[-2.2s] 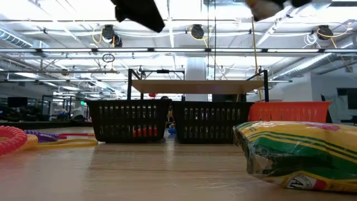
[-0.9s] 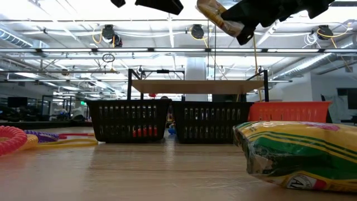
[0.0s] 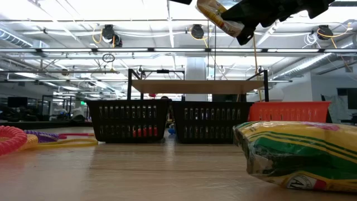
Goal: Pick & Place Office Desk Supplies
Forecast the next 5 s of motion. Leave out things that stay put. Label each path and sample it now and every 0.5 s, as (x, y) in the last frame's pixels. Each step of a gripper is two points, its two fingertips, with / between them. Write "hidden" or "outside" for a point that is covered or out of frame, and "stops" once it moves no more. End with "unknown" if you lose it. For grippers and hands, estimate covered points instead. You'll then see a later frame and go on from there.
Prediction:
yellow plastic-wrapped packet: (221, 17) (221, 17) (220, 17) (220, 16) (219, 15) (219, 15) (219, 15) (220, 15) (219, 17) (213, 23) (205, 30)
robot's left gripper: outside/(191, 1) outside/(193, 2) (200, 4)/(195, 20) outside/(197, 12) outside/(204, 1) (214, 1)/(208, 18) (213, 3)/(207, 20) (211, 9)/(209, 13) (207, 13)/(206, 15) (206, 12)/(205, 14) (197, 24)/(196, 26)
robot's right gripper: (223, 17)/(221, 21) (223, 18)/(221, 21) (222, 17)/(221, 20) (222, 16)/(220, 20) (221, 15)/(219, 18) (222, 15)/(220, 18) (222, 14)/(220, 18) (222, 15)/(220, 19) (223, 14)/(219, 20) (227, 13)/(218, 27) (228, 33)/(221, 46)

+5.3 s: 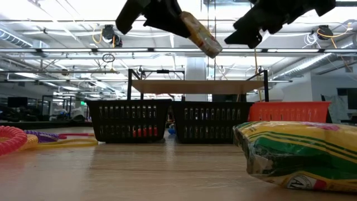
yellow plastic-wrapped packet: (201, 35) (188, 43) (188, 51) (190, 57) (191, 59) (206, 108) (210, 120) stops
robot's left gripper: (190, 31)/(189, 32) (175, 41)/(174, 43) (176, 46)/(175, 47) (179, 55)/(178, 56) (182, 53)/(179, 53) (189, 50)/(185, 51) (174, 32)/(172, 36) (173, 22)/(176, 27) (174, 17)/(180, 17) (176, 23)/(179, 17) (119, 38)/(114, 25)
robot's right gripper: (234, 27)/(226, 41) (247, 21)/(238, 35) (248, 25)/(241, 37) (248, 25)/(241, 37) (248, 25)/(241, 37) (248, 28)/(241, 40) (244, 24)/(237, 35) (233, 28)/(232, 32) (238, 37)/(238, 49) (261, 9)/(250, 29) outside/(242, 17)

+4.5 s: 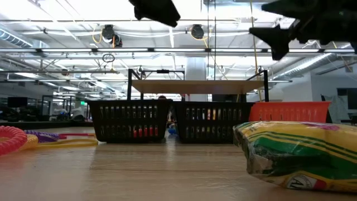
purple spiral band: (39, 137) (39, 137) (39, 137) (39, 137) (39, 137) (39, 137) (40, 137) (40, 137) (41, 137) (41, 114) (43, 98)
yellow rubber band: (64, 143) (64, 143) (64, 143) (64, 143) (64, 143) (64, 143) (64, 144) (64, 144) (64, 144) (50, 131) (47, 125)
red-orange spiral band: (10, 140) (10, 140) (10, 140) (10, 140) (10, 140) (10, 140) (11, 141) (13, 141) (14, 142) stops
yellow spiral band: (19, 142) (19, 142) (19, 142) (19, 142) (19, 142) (19, 142) (20, 143) (22, 143) (23, 143) (27, 145) (29, 146)
robot's left gripper: (176, 23)/(179, 17) (119, 38)/(114, 25) (76, 56)/(67, 44) (56, 93)/(48, 89) (31, 101)/(19, 101) (30, 119)/(17, 121) (51, 120)/(42, 121) (30, 142)/(18, 145) (21, 148)/(19, 148) (22, 127)/(21, 126) (48, 87)/(48, 87)
robot's right gripper: (261, 9)/(250, 29) outside/(242, 17) (243, 14)/(232, 27) (231, 33)/(225, 40) (234, 41)/(229, 49) (235, 42)/(230, 50) (235, 42)/(230, 50) (236, 43)/(230, 51) (236, 43)/(230, 51) (235, 42)/(230, 50) (231, 40)/(227, 47)

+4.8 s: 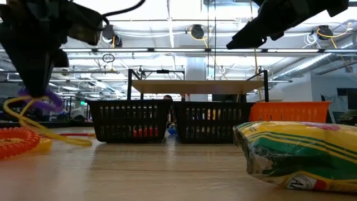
purple spiral band: (41, 100) (46, 94) (52, 88) (65, 81) (102, 70) (127, 75) (126, 130) stops
yellow rubber band: (42, 123) (55, 129) (67, 136) (76, 141) stops
robot's left gripper: (38, 99)/(37, 99) (69, 79)/(69, 79) (59, 83)/(59, 83) (63, 81)/(63, 81) (112, 61)/(112, 61) (132, 58)/(132, 58) (140, 55)/(141, 49) (139, 54)/(138, 49) (135, 50)/(138, 49) (140, 54)/(143, 54) (138, 59)/(140, 57)
robot's right gripper: (233, 39)/(228, 46) (231, 40)/(227, 47) (231, 40)/(227, 47) (231, 40)/(227, 47) (223, 26)/(221, 35) (219, 13)/(217, 23) (219, 11)/(217, 21) (230, 28)/(228, 38) (235, 38)/(232, 48) (217, 49)/(218, 58) (191, 57)/(196, 66)

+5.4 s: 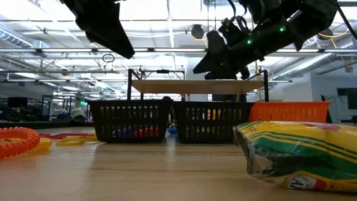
yellow plastic-wrapped packet: (210, 120) (210, 120) (210, 120) (210, 120) (210, 120) (210, 120) (210, 120) (210, 120) (210, 120) (208, 126) (208, 131)
robot's right gripper: (196, 71)/(206, 77) (201, 80)/(212, 86) (203, 89)/(214, 97) (200, 89)/(210, 98) (181, 97)/(191, 104) (190, 104)/(201, 109) (186, 102)/(197, 109) (177, 90)/(186, 100) (184, 101)/(189, 106) (191, 109)/(194, 110) (193, 111)/(195, 110)

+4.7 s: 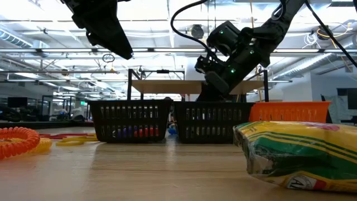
robot's right gripper: (192, 110)/(195, 110) (193, 110)/(194, 111) (183, 98)/(185, 99) (182, 97)/(185, 99) (183, 102)/(191, 107) (185, 108)/(195, 116) (183, 107)/(198, 118) (188, 112)/(204, 121) (195, 117)/(211, 125) (192, 121)/(208, 129) (186, 125)/(202, 133)

